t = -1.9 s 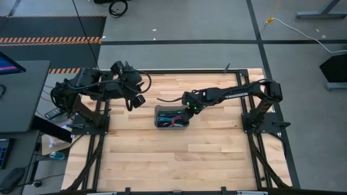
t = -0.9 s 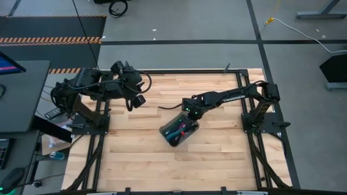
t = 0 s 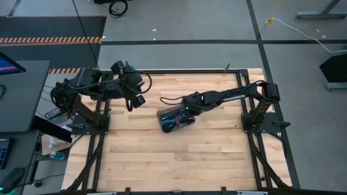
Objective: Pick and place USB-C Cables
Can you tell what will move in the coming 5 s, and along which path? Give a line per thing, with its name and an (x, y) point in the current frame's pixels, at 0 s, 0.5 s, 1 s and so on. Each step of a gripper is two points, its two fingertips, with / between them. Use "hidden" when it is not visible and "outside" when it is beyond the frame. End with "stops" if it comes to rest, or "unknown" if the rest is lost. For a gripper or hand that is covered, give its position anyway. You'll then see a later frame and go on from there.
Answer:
robot's left gripper: (141, 77)/(144, 83) (141, 77)/(144, 83) (141, 78)/(144, 84) (142, 79)/(145, 84) (156, 90)/(157, 91) (165, 86)/(165, 86) (176, 94)/(176, 94) (180, 102)/(180, 102) (184, 109)/(184, 109) (193, 97)/(193, 97) (168, 88)/(168, 88)
robot's right gripper: (190, 113)/(190, 113) (186, 108)/(188, 108) (184, 112)/(188, 111) (190, 106)/(192, 104) (197, 97)/(197, 97) (214, 82)/(214, 82) (211, 86)/(211, 86) stops

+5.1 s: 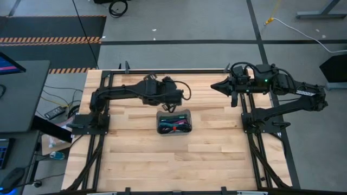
robot's left gripper: (162, 88)/(162, 88) (153, 87)/(153, 87) (143, 85)/(143, 85) (137, 82)/(138, 82) (137, 84)/(138, 85) (136, 84)/(137, 86) (139, 94)/(140, 95) (140, 110)/(140, 110) (150, 112)/(150, 112) (151, 111)/(151, 111) (161, 114)/(161, 114)
robot's right gripper: (211, 87)/(211, 87) (215, 85)/(215, 85) (209, 97)/(209, 97) (208, 95)/(208, 95) (206, 100)/(206, 100) (193, 111)/(193, 111) (216, 87)/(216, 87) (221, 88)/(221, 88) stops

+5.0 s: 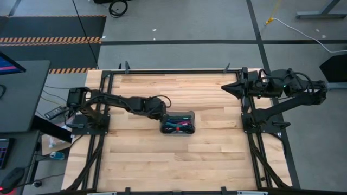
robot's left gripper: (161, 115)/(161, 115) (155, 116)/(155, 116) (144, 122)/(144, 122) (145, 122)/(145, 122) (145, 122)/(145, 122) (146, 123)/(146, 123) (146, 123)/(146, 123) (148, 124)/(148, 124) (149, 124)/(149, 124) (148, 124)/(148, 124) (146, 108)/(146, 108)
robot's right gripper: (221, 88)/(221, 88) (217, 105)/(217, 105) (202, 121)/(202, 121) (198, 124)/(198, 124) (194, 122)/(194, 122) (194, 117)/(194, 117) (199, 120)/(199, 120) (197, 117)/(197, 117) (193, 116)/(193, 116) (192, 112)/(192, 112) (198, 96)/(198, 96)

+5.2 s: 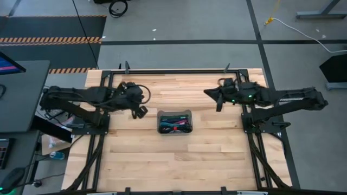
robot's left gripper: (144, 98)/(144, 98) (134, 92)/(134, 93) (131, 115)/(130, 116) (122, 116)/(122, 117) (112, 116)/(111, 117) (115, 133)/(114, 134) (119, 143)/(118, 144) (127, 136)/(127, 136) (133, 119)/(132, 120) stops
robot's right gripper: (203, 91)/(203, 91) (223, 92)/(223, 91) (260, 113)/(259, 112) (267, 118)/(266, 117) (277, 110)/(277, 109) (268, 112)/(268, 112) (252, 117)/(251, 117) (258, 115)/(258, 115) (249, 111)/(248, 111) (237, 115)/(236, 115) (223, 115)/(223, 115)

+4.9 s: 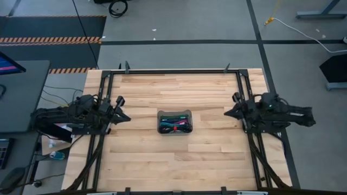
robot's left gripper: (131, 119)/(131, 120) (131, 119)/(131, 120) (134, 117)/(133, 118) (135, 111)/(135, 112) (138, 118)/(138, 119) (139, 115)/(138, 116) stops
robot's right gripper: (225, 113)/(225, 113) (219, 111)/(219, 110) (218, 116)/(218, 116) (218, 116)/(218, 115) (218, 116)/(218, 116) (218, 115)/(218, 115) (217, 112)/(217, 112) (218, 120)/(218, 119) stops

